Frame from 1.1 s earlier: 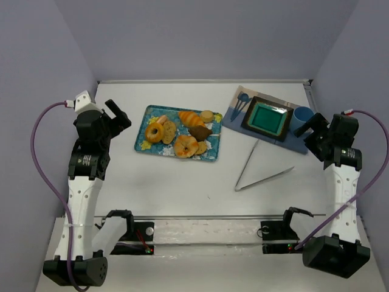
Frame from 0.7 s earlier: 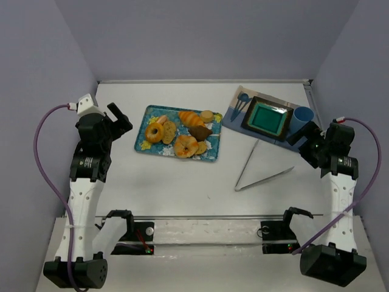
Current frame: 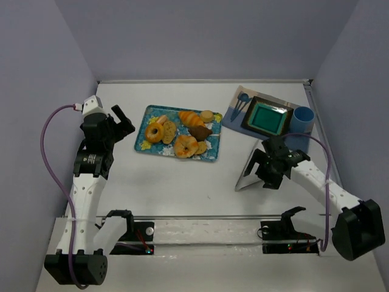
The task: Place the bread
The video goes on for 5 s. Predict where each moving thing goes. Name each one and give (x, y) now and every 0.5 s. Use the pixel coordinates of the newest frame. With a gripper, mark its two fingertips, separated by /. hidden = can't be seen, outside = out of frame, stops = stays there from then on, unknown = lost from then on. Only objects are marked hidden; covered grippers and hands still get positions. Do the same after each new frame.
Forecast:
metal tongs: (257, 171) (256, 168) (258, 167) (260, 168) (262, 168) (263, 167) (256, 161) (227, 145) (216, 146) stops
robot's right gripper: (246, 174)/(264, 185) (240, 167)/(258, 179) (244, 166)/(261, 178) (247, 168)/(264, 179) (248, 169)/(264, 181) (258, 172)/(264, 177) (256, 158)/(260, 160) (228, 152)/(235, 149) (219, 152)/(228, 148) (216, 155)/(224, 152) (215, 155)/(220, 154)

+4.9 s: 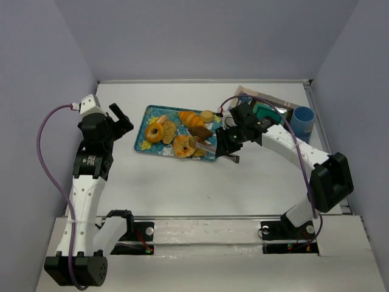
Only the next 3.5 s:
metal tongs: (213, 150) (217, 136) (275, 110) (283, 123) (282, 122) (280, 119) (263, 142) (249, 165)
pale golden bagel: (184, 146) (187, 132) (261, 90) (273, 115) (272, 117) stops
robot's left gripper: (106, 128)/(127, 117) (106, 128)/(126, 118) (107, 128)/(128, 118) (110, 129)/(131, 119) (111, 129)/(131, 119) (111, 129)/(131, 119) (113, 129)/(133, 119) (116, 135)/(135, 124)
robot's right gripper: (216, 156)/(220, 154) (218, 142)/(223, 140) (271, 113)/(276, 115) (278, 129)/(283, 133) (277, 124)/(285, 130) (276, 124)/(285, 128) (244, 160)/(253, 160) (243, 164)/(263, 166)

